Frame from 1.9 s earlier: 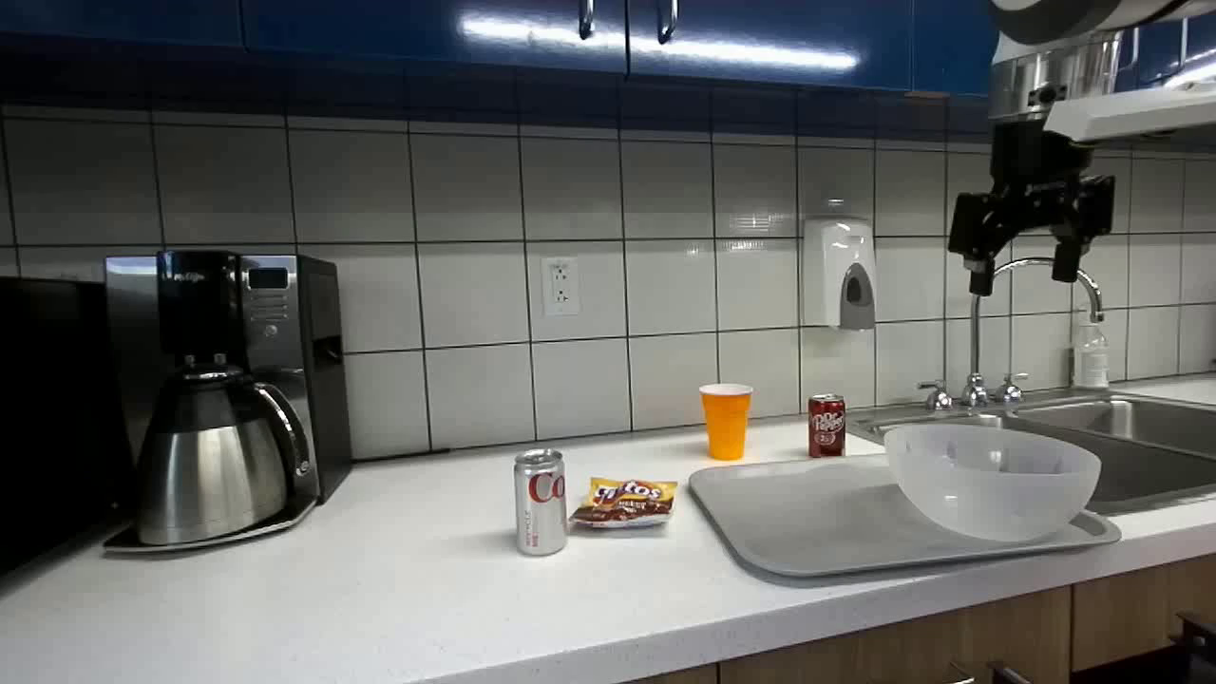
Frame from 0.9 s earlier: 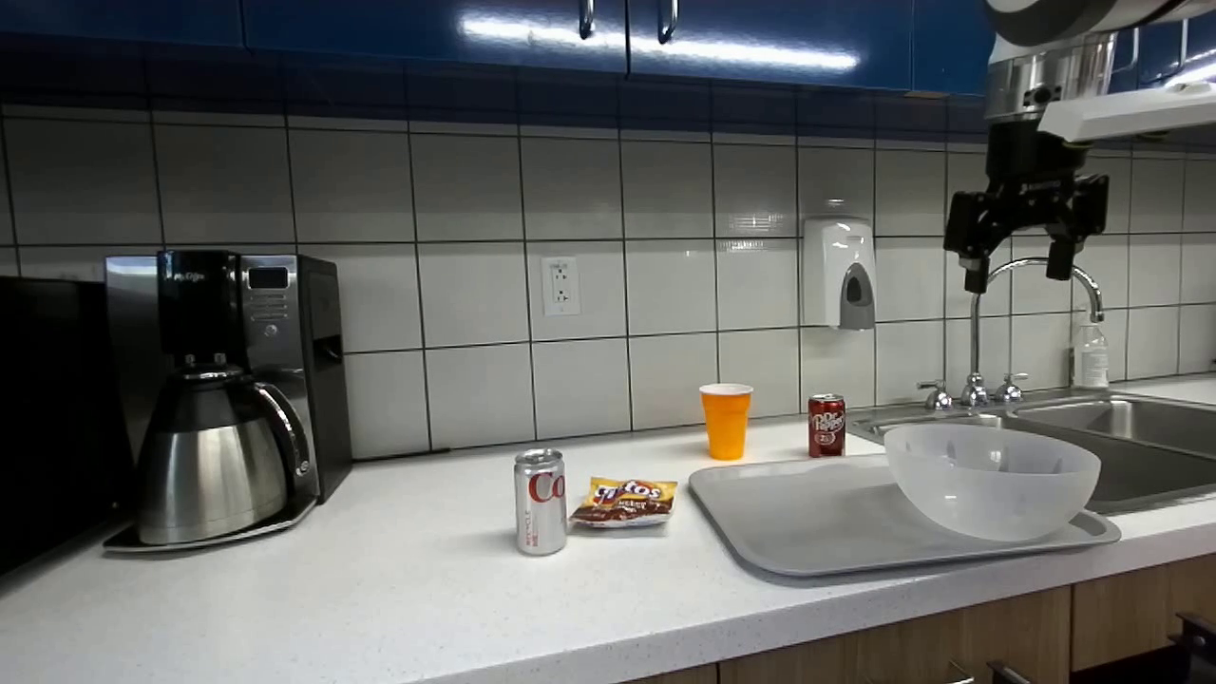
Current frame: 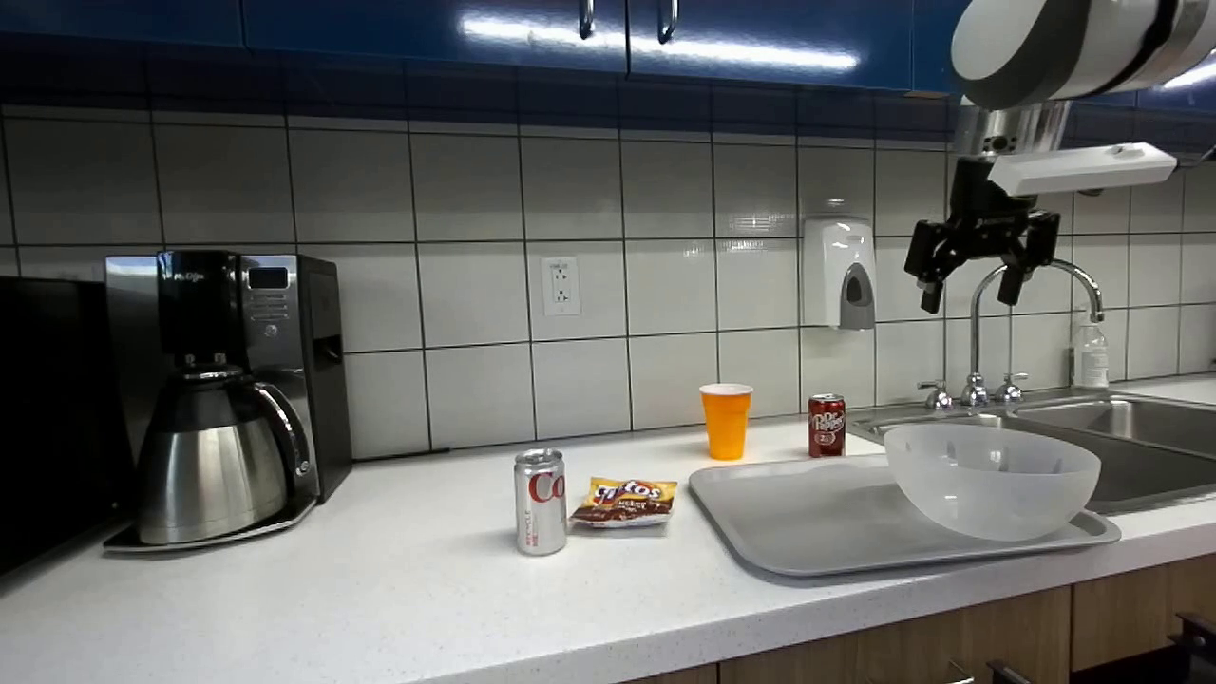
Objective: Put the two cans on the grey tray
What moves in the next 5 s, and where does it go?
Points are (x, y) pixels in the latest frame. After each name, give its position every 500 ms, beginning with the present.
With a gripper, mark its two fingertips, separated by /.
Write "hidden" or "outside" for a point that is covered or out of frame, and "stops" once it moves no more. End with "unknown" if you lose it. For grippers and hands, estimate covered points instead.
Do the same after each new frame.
gripper: (1001, 301)/(933, 311) (980, 327)/(913, 335) (956, 345)/(891, 352) (928, 357)/(867, 365) (898, 373)/(840, 381) (886, 389)/(830, 398) (878, 403)/(825, 415) (870, 409)/(817, 421) (855, 419)/(801, 425) (861, 417)/(807, 421) (852, 426)/(815, 429)

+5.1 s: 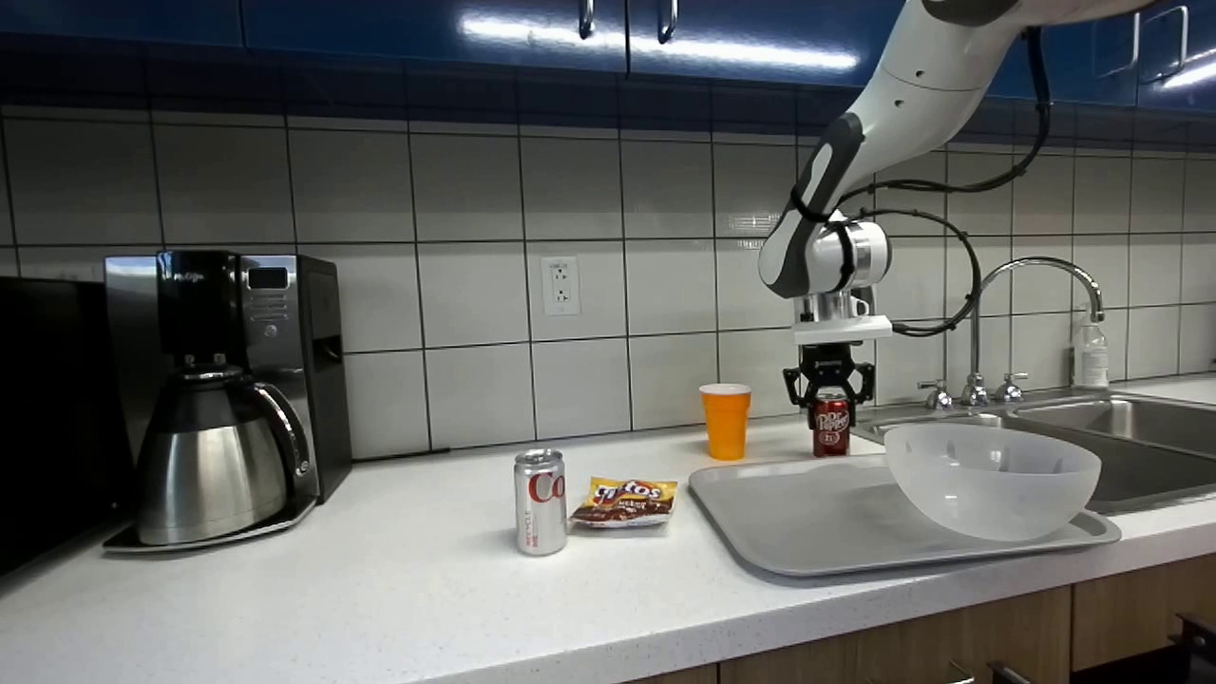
red Dr Pepper can: (830, 424) (827, 420) (821, 408) (814, 395) (800, 399) (783, 416) (784, 435) (786, 447) (792, 456) stops
gripper: (852, 426)/(815, 429) (848, 421)/(813, 424) (846, 394)/(811, 397) (841, 388)/(805, 391) (818, 395)/(782, 398) (798, 416)/(762, 419) (800, 434)/(764, 439) (805, 444)/(770, 450) (812, 436)/(761, 445) (804, 406)/(754, 414) (791, 374)/(741, 383)

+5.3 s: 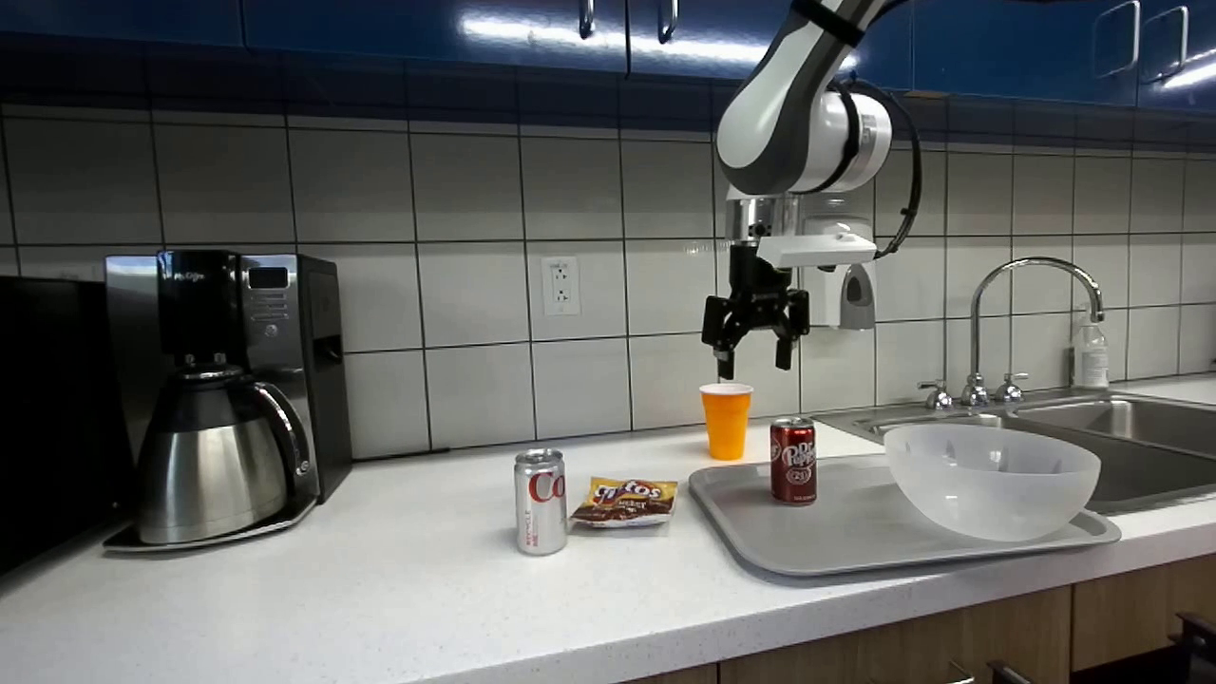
gripper: (780, 368)/(731, 378) (756, 368)/(704, 382) (751, 354)/(696, 369) (736, 347)/(669, 361) (716, 350)/(640, 364) (698, 363)/(611, 378) (675, 386)/(584, 402) (644, 420)/(551, 435) (629, 433)/(536, 448) (628, 434)/(534, 449) (612, 453)/(517, 466)

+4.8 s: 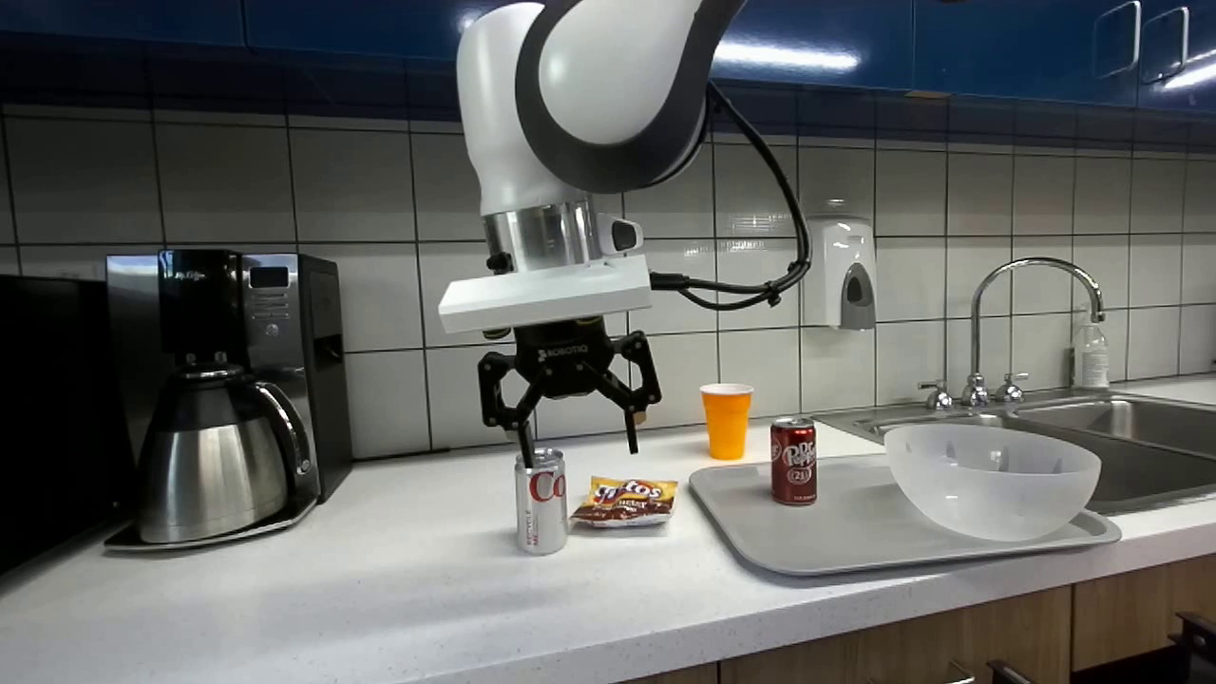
silver Diet Coke can: (541, 502) (541, 502) (541, 502) (541, 502) (541, 502) (541, 502) (541, 502) (541, 502) (540, 501) (541, 491) (547, 472)
gripper: (628, 445)/(535, 460) (597, 457)/(501, 467) (601, 458)/(509, 465) (609, 462)/(521, 474) (606, 476)/(523, 493) (601, 476)/(522, 496) (592, 482)/(515, 499) (581, 487)/(506, 502) (567, 498)/(515, 508) (565, 496)/(513, 505) (565, 477)/(514, 485)

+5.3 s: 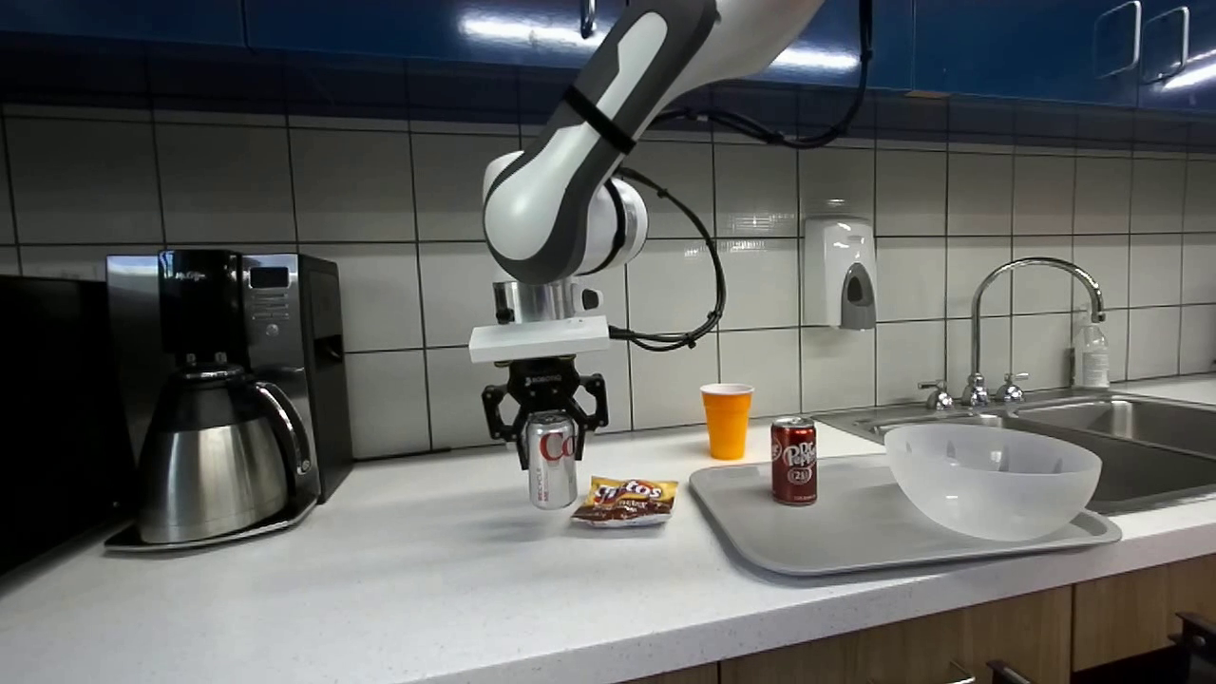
silver Diet Coke can: (551, 460) (591, 446) (630, 433) (686, 418) (738, 420) (764, 431) (775, 449) (776, 465) (775, 474) (774, 481) (773, 486)
gripper: (578, 460)/(528, 467) (610, 445)/(560, 452) (649, 433)/(599, 440) (714, 417)/(663, 425) (768, 417)/(715, 425) (793, 429)/(739, 437) (804, 448)/(750, 455) (803, 466)/(749, 470) (805, 480)/(750, 483) (807, 464)/(731, 467) (783, 414)/(710, 415)

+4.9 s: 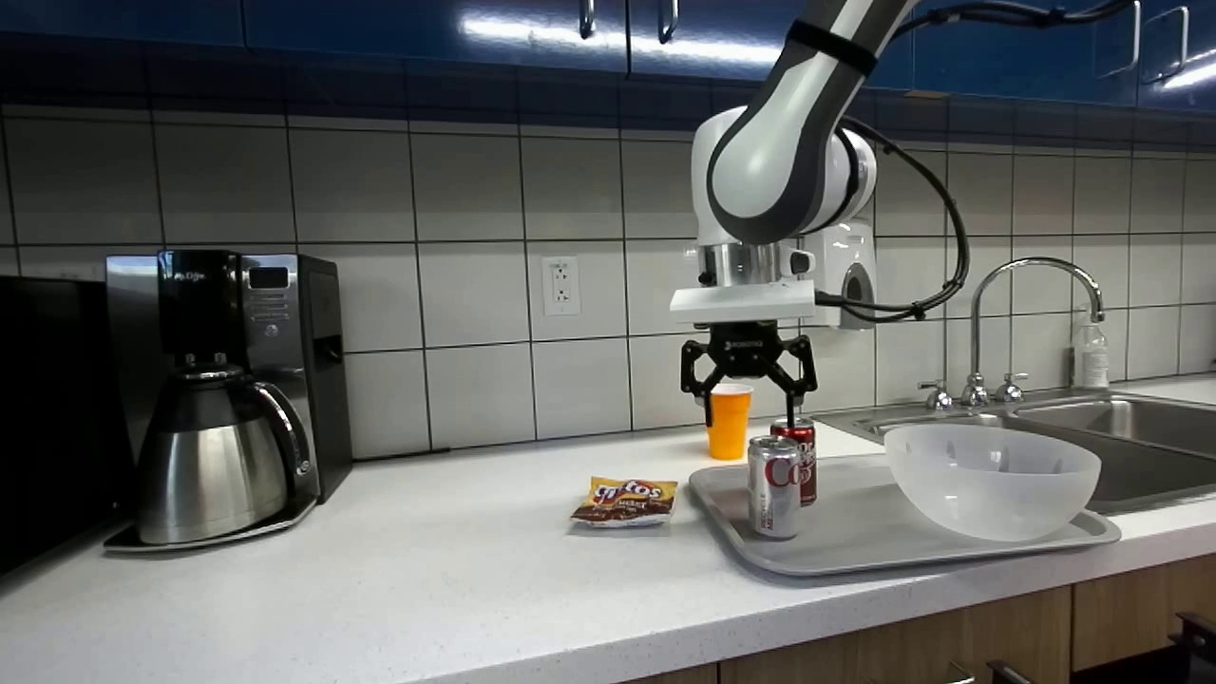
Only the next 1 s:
gripper: (787, 422)/(713, 423) (766, 373)/(692, 371) (764, 353)/(684, 354)

